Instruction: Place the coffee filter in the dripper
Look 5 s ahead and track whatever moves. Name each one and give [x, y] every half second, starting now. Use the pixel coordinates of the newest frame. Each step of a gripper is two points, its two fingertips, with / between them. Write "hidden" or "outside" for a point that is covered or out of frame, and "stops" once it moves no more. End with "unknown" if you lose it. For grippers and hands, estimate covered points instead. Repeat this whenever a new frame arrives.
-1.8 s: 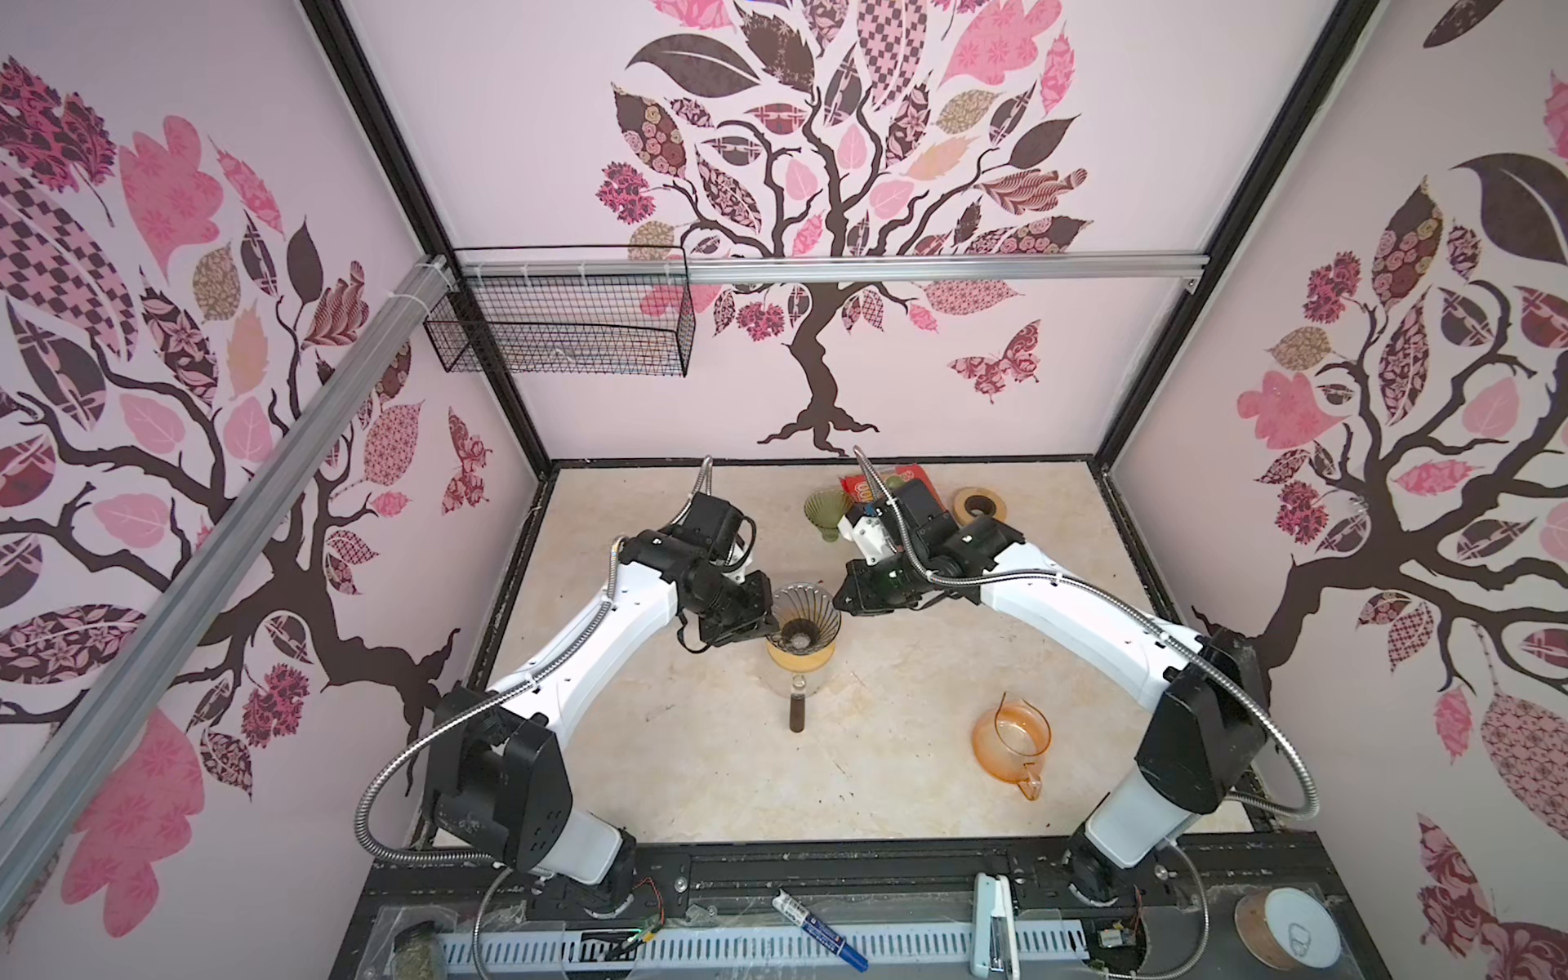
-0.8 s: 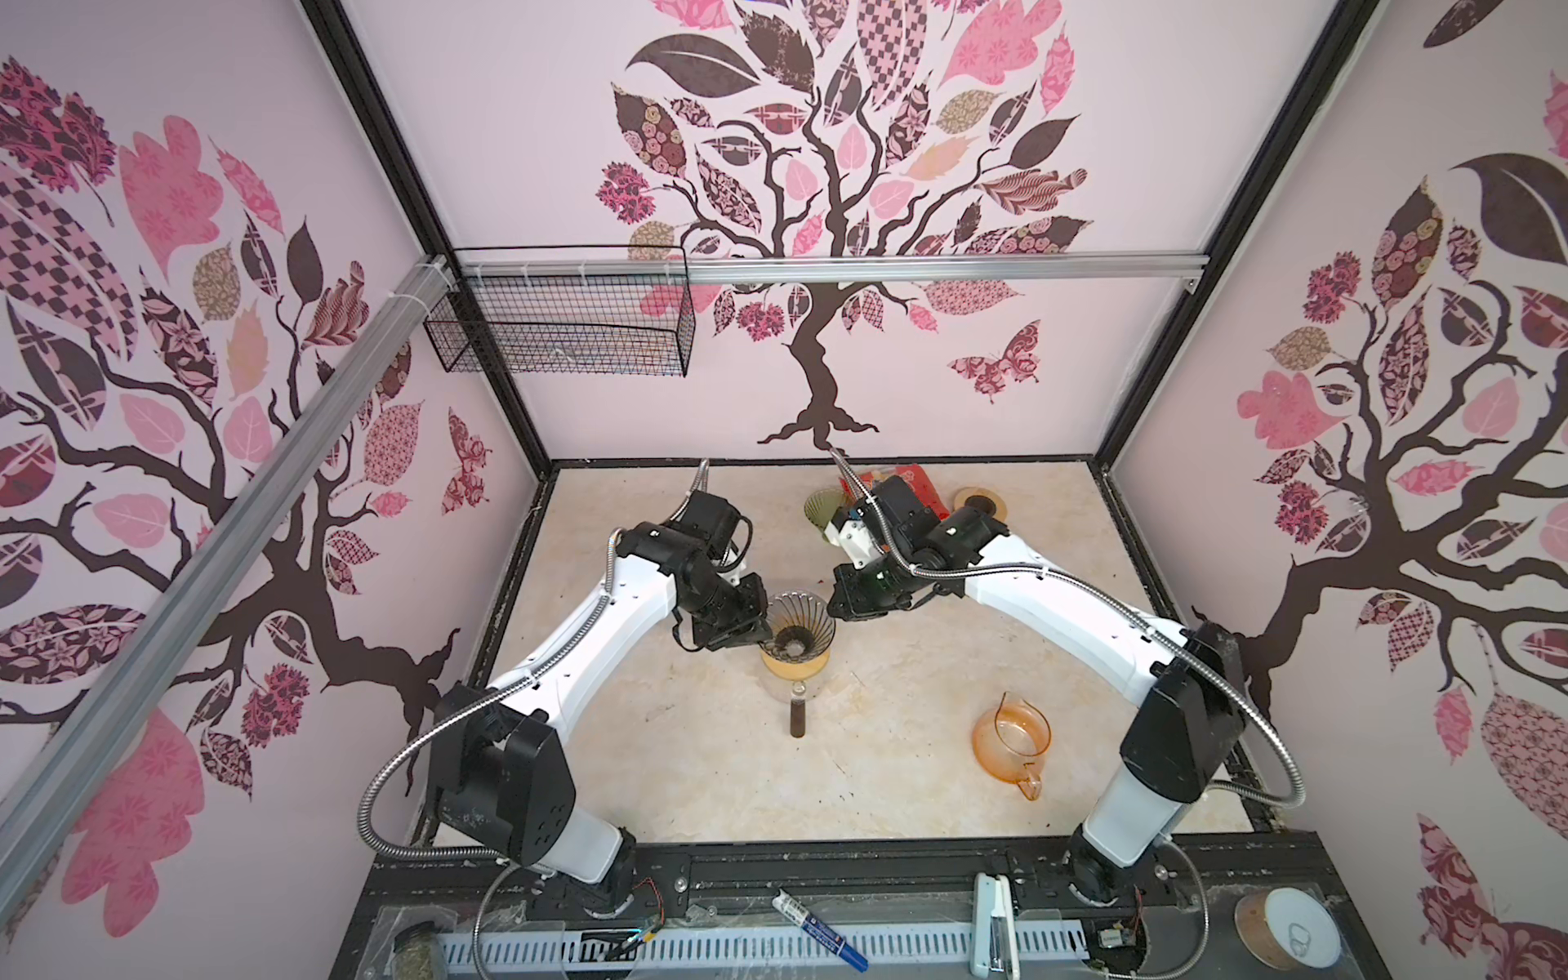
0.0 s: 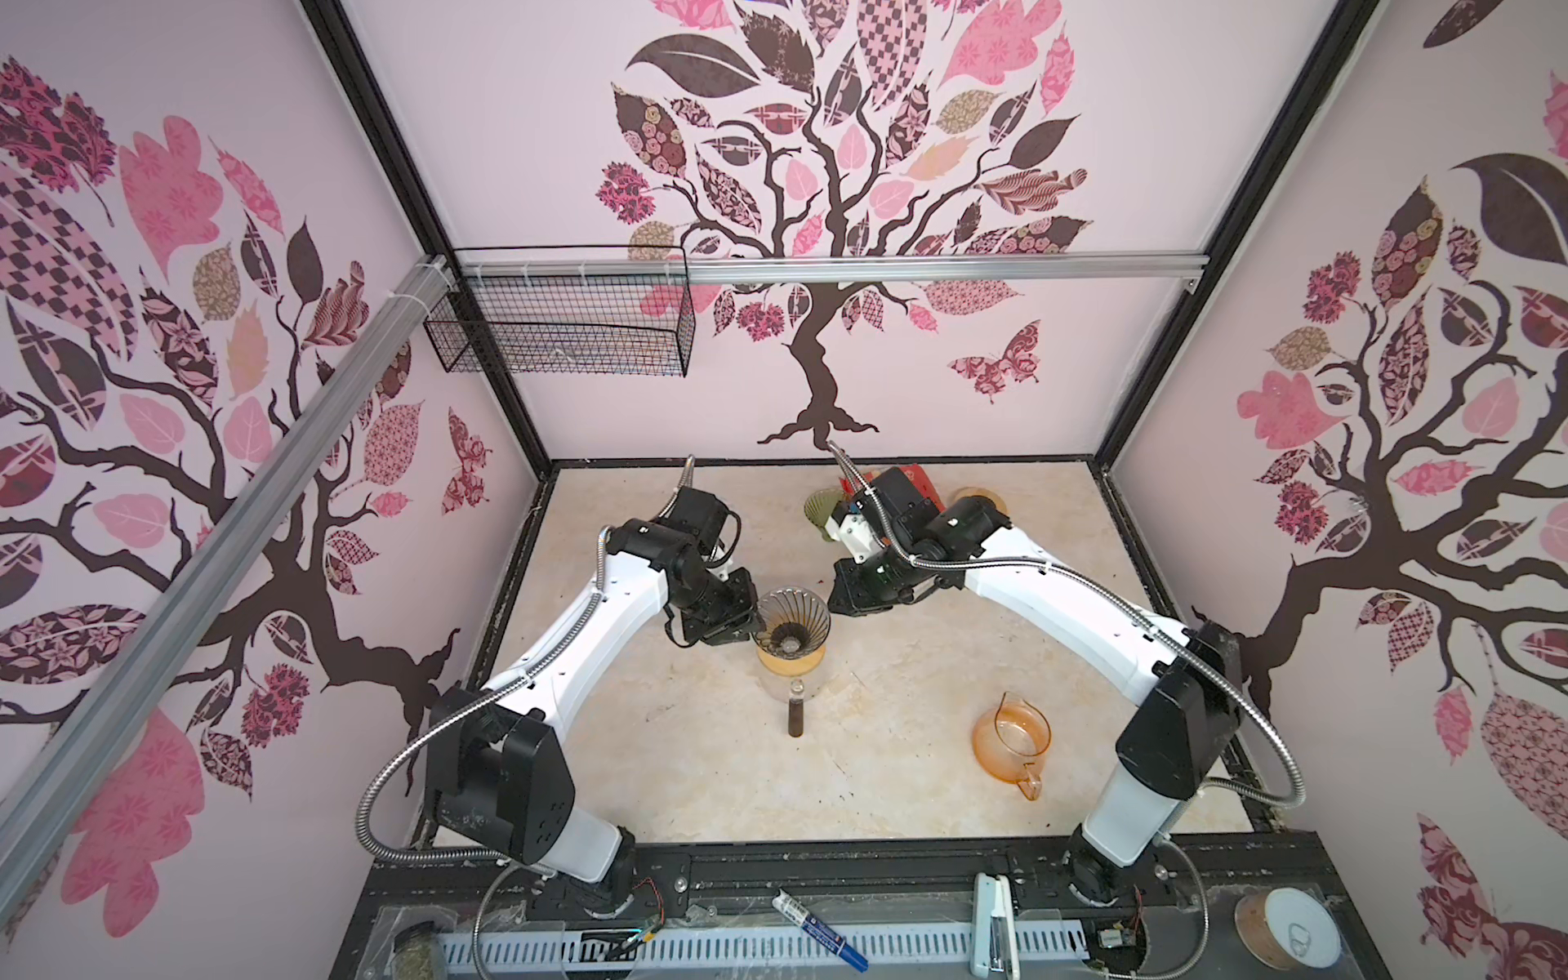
left gripper: [762, 630]/[760, 615] [761, 615]/[756, 601] [755, 584]/[747, 571] [764, 554]/[751, 537] [781, 552]/[767, 535] [791, 573]/[778, 557] [796, 607]/[787, 592] [796, 605]/[788, 588] [794, 605]/[787, 586] [789, 599]/[782, 583] [777, 592]/[770, 578]
right gripper: [833, 612]/[828, 603] [832, 602]/[827, 592] [854, 584]/[847, 574] [883, 556]/[871, 541] [923, 525]/[910, 509] [932, 517]/[919, 503] [936, 520]/[922, 506] [951, 546]/[941, 533] [933, 561]/[924, 549] [934, 562]/[924, 552] [928, 539]/[918, 529]

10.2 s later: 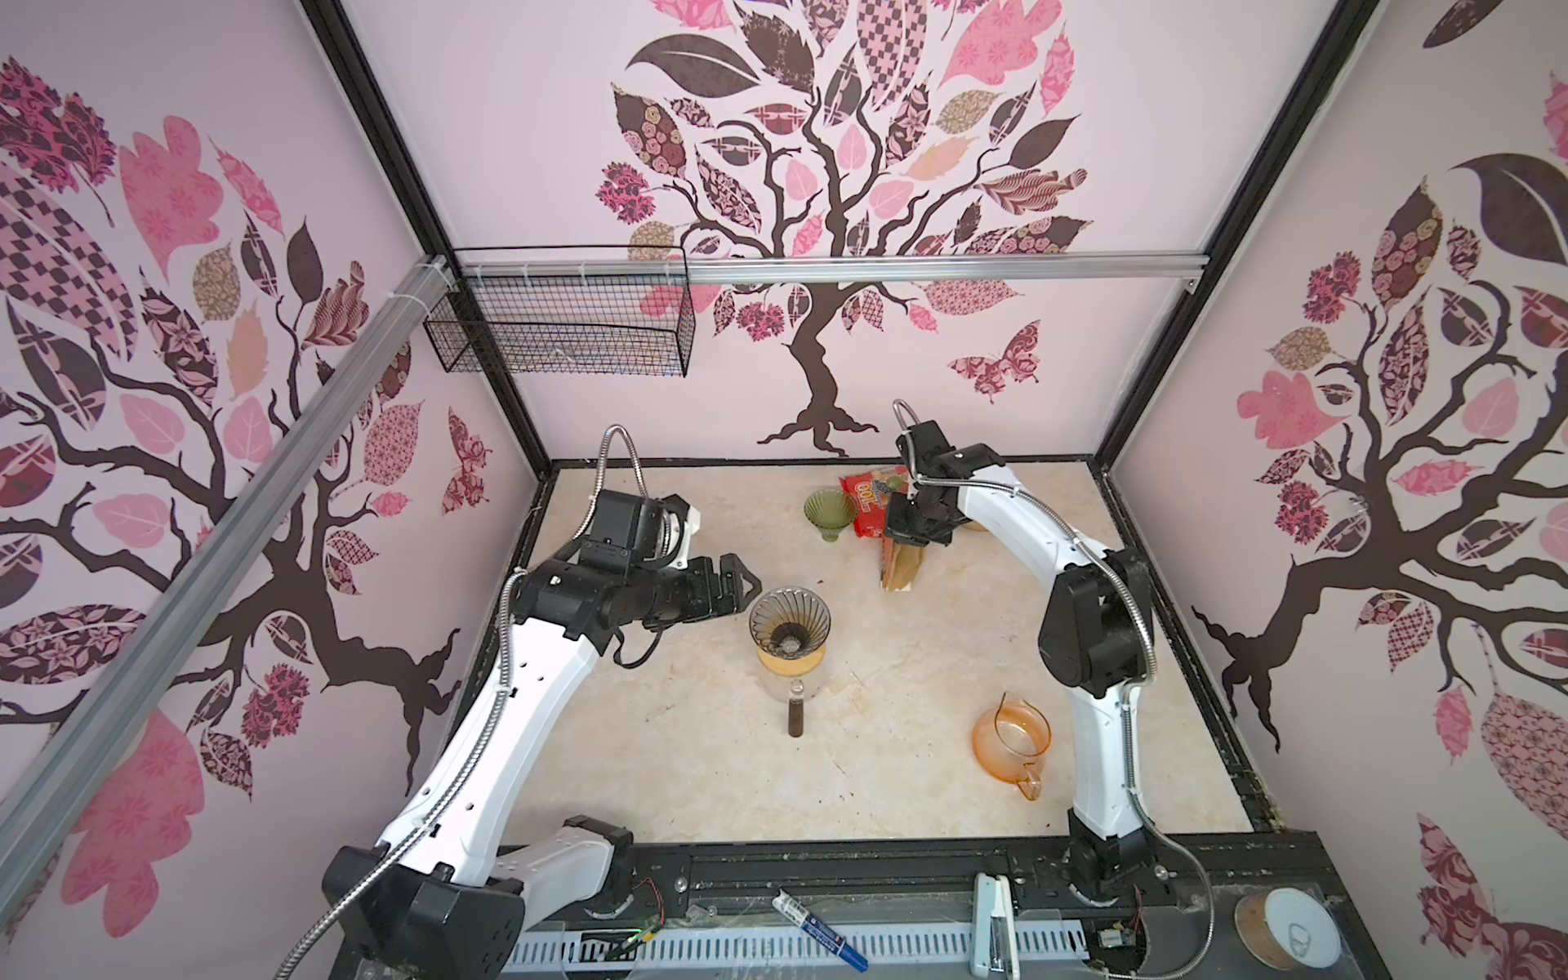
brown paper coffee filter: [906, 549] [906, 549] [909, 556] [909, 570] [911, 567] [911, 564] [913, 555] [914, 544] [916, 534] [899, 518] [874, 516]
right gripper: [902, 544]/[889, 534] [904, 539]/[892, 532] [906, 549]/[894, 544] [906, 565]/[896, 560] [908, 557]/[899, 552] [909, 548]/[899, 545] [911, 539]/[901, 536] [913, 529]/[904, 526] [916, 519]/[906, 516] [904, 508]/[895, 505] [882, 513]/[875, 507]

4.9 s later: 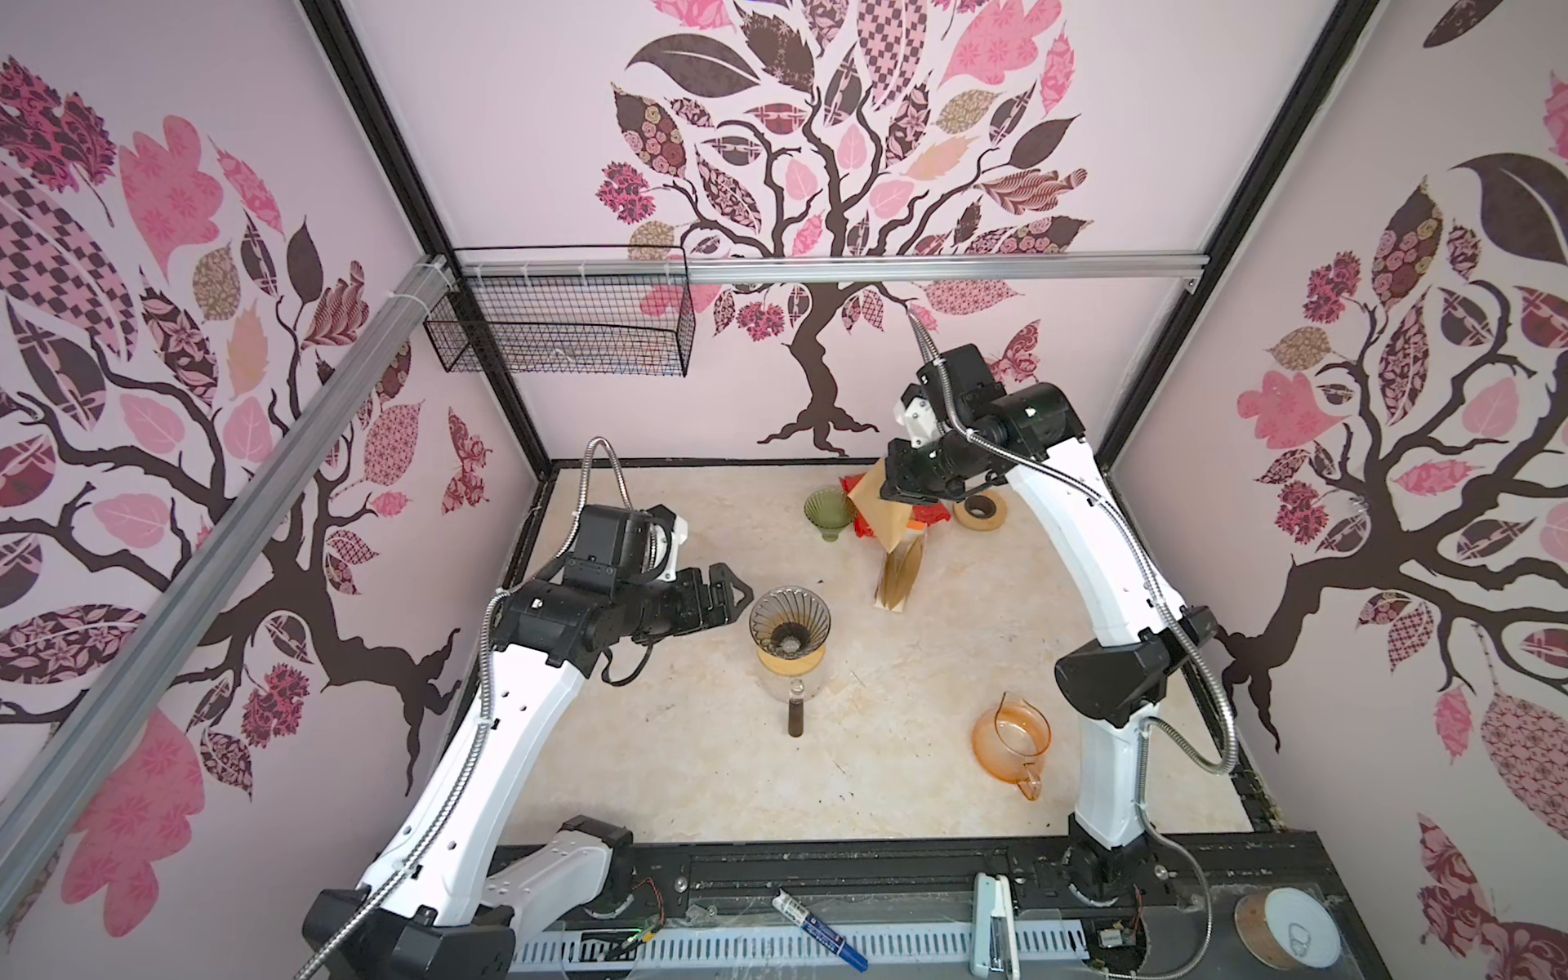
brown paper coffee filter: [882, 505] [843, 563] [821, 593] [818, 611] [813, 622] [805, 624] [797, 626] stops
left gripper: [752, 598]/[745, 583] [735, 610]/[728, 595] [730, 617]/[723, 603] [742, 621]/[733, 607] [745, 630]/[735, 617] [739, 628]/[729, 614] stops
right gripper: [892, 500]/[885, 495] [845, 563]/[838, 556] [823, 598]/[816, 590] [808, 615]/[800, 607] [794, 625]/[787, 617] [790, 629]/[781, 621] [786, 633]/[776, 626] stops

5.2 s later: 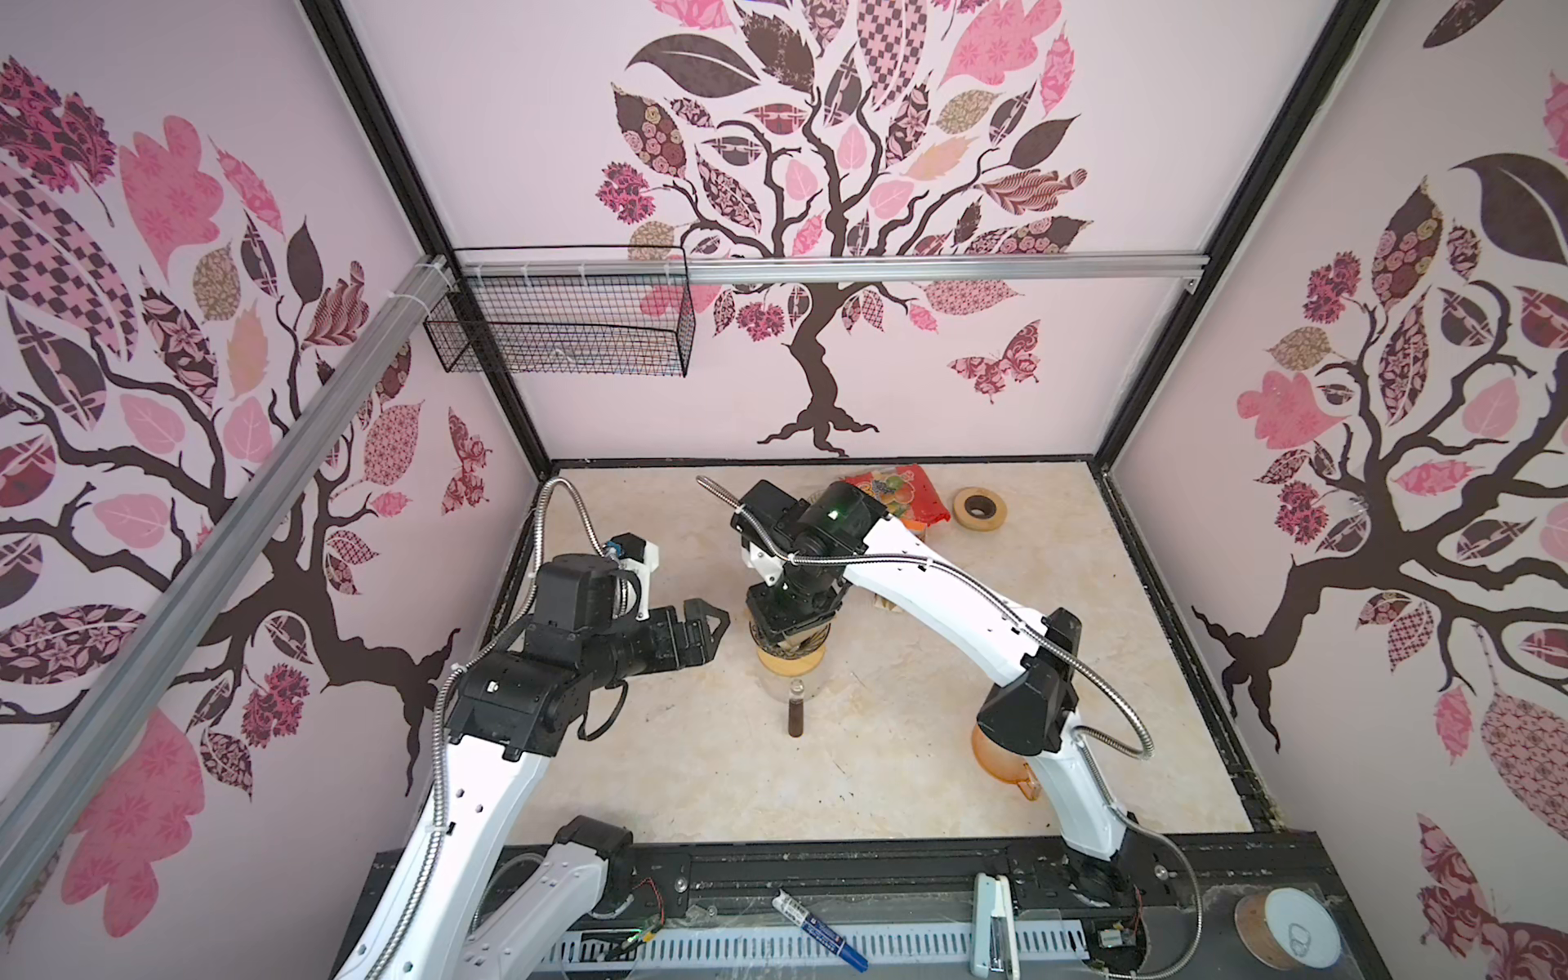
left gripper: [730, 625]/[720, 610] [730, 624]/[721, 610] [738, 622]/[728, 609] [772, 619]/[765, 604] [776, 611]/[771, 594] [772, 620]/[769, 603] [772, 622]/[769, 604] [772, 625]/[771, 608] [770, 631]/[770, 613] stops
right gripper: [787, 635]/[764, 622] [777, 622]/[755, 604] [795, 589]/[781, 569] [822, 600]/[807, 578] [828, 615]/[811, 593] stops

